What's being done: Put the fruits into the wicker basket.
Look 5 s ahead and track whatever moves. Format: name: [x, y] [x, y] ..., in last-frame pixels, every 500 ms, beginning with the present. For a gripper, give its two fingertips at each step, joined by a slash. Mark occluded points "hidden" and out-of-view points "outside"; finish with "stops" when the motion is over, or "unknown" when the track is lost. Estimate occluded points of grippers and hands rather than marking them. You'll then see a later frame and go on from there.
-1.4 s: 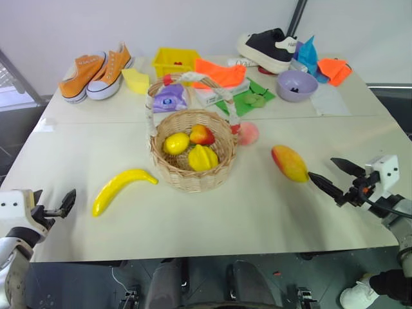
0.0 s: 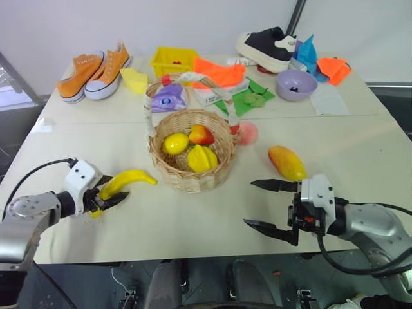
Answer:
yellow banana: [120, 185] [126, 164] [196, 125] [200, 142] stops
red-yellow mango: [289, 164] [289, 164] [289, 164] [289, 164] [289, 164] [281, 159] [218, 155] [194, 157] [180, 159] stops
pink peach: [247, 133] [247, 133] [247, 133] [247, 133] [247, 133] [247, 133] [247, 133] [247, 133] [247, 133] [247, 133] [263, 133]
left gripper: [113, 177]/[129, 192] [115, 161]/[130, 168] [182, 120]/[195, 132] [185, 116]/[202, 140] [190, 142]/[201, 176] [172, 145]/[188, 173] [150, 146]/[166, 171] [152, 146]/[168, 171] [159, 145]/[176, 171] [163, 145]/[180, 172] [163, 144]/[180, 171]
right gripper: [250, 183]/[243, 220] [248, 178]/[240, 215] [244, 172]/[236, 208] [265, 160]/[250, 188] [304, 151]/[283, 164] [293, 152]/[274, 169] [234, 146]/[218, 173] [227, 136]/[213, 168] [257, 132]/[239, 154] [257, 125]/[239, 139] [271, 123]/[253, 135]

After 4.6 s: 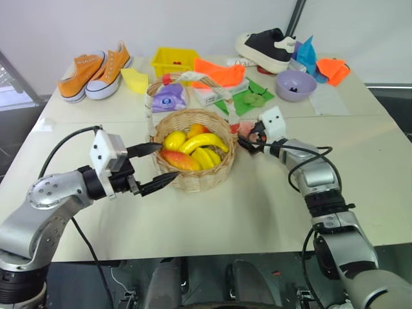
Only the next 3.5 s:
yellow banana: [200, 142] [200, 142] [200, 142] [200, 142] [204, 141] [225, 133] [337, 125] [342, 130]
red-yellow mango: [179, 160] [179, 160] [179, 160] [179, 160] [183, 158] [201, 148] [311, 124] [316, 127]
pink peach: [247, 133] [267, 133] [239, 162] [189, 145] [182, 135] [202, 126] [333, 104] [340, 108]
wicker basket: [192, 143] [192, 143] [192, 143] [192, 143] [196, 141] [215, 132] [335, 119] [340, 123]
yellow lemon: [176, 144] [176, 144] [176, 144] [176, 144] hidden [193, 134] [313, 114] [317, 117]
red-orange pear: [202, 135] [202, 135] [202, 135] [202, 135] [205, 134] [220, 126] hidden hidden
yellow starfruit: [203, 158] [203, 158] [203, 158] [203, 158] [207, 157] [226, 148] [334, 135] [339, 139]
left gripper: [163, 145]/[180, 172] [164, 144]/[180, 171] [155, 143]/[171, 167] [150, 143]/[167, 167] [154, 138]/[173, 162] [158, 134]/[176, 158] [170, 131]/[187, 155] [170, 133]/[186, 156]
right gripper: [254, 124]/[237, 136] [276, 123]/[257, 135] [244, 143]/[231, 170] [208, 119]/[189, 148] [251, 118]/[234, 140] [259, 113]/[250, 117] [380, 117]/[376, 120] [408, 129]/[378, 135]

